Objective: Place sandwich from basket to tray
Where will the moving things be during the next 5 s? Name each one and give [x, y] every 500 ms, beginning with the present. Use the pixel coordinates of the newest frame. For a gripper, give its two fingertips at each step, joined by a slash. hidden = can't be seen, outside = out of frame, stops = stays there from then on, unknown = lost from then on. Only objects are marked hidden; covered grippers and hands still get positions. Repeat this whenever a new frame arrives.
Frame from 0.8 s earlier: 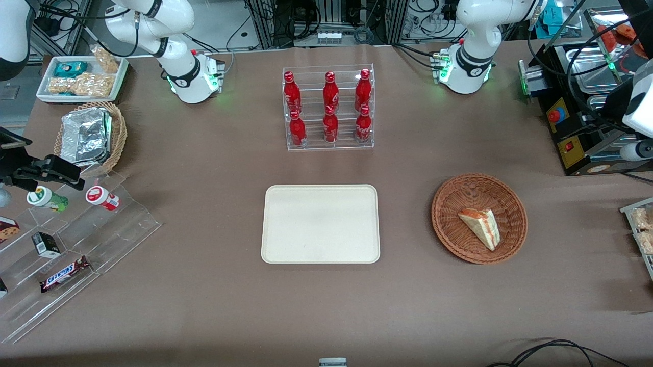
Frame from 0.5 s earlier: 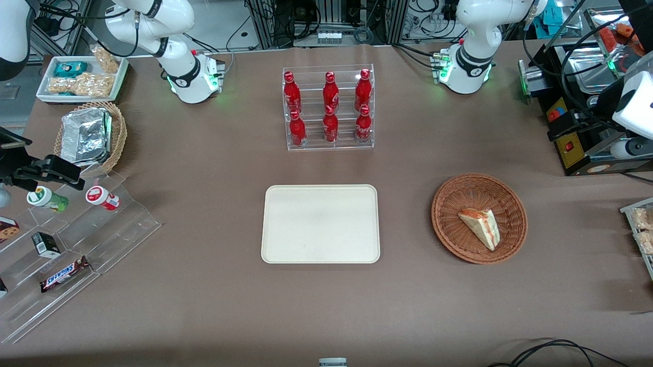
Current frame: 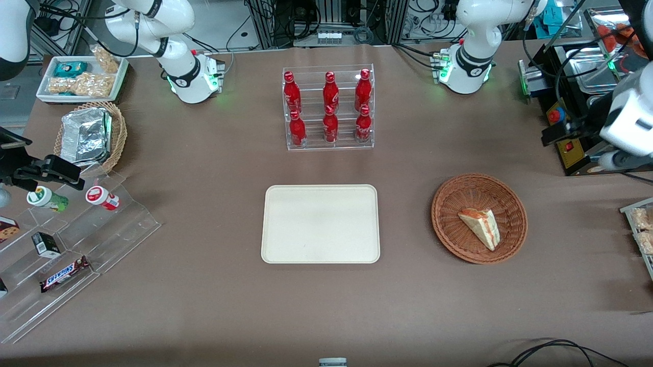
wedge sandwich: [482, 226] [482, 226] [482, 226] [482, 226] [482, 227] [482, 228] [482, 229] [460, 228] [410, 225] [359, 221] [337, 224]
gripper: [544, 143]/[585, 135] [511, 202]/[539, 187] [493, 217]/[512, 197] [484, 219]/[502, 199] [484, 222]/[502, 203] [475, 226]/[492, 206] [478, 227]/[490, 211] [480, 228]/[483, 223] [421, 202]/[425, 201] [349, 202]/[353, 202] [333, 217]/[337, 216]

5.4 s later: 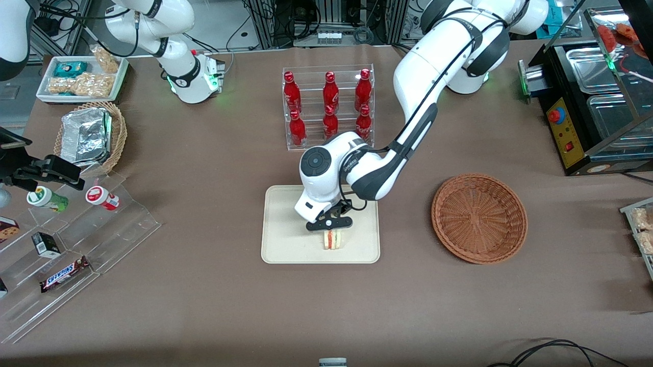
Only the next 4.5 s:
gripper: [330, 218]/[336, 217] [320, 221]/[340, 216] [353, 218]/[384, 207] [461, 197]/[498, 184] [540, 161]/[581, 148] [546, 144]/[590, 136] [549, 133]/[593, 126] [546, 135]/[587, 127] [546, 136]/[588, 128] unknown

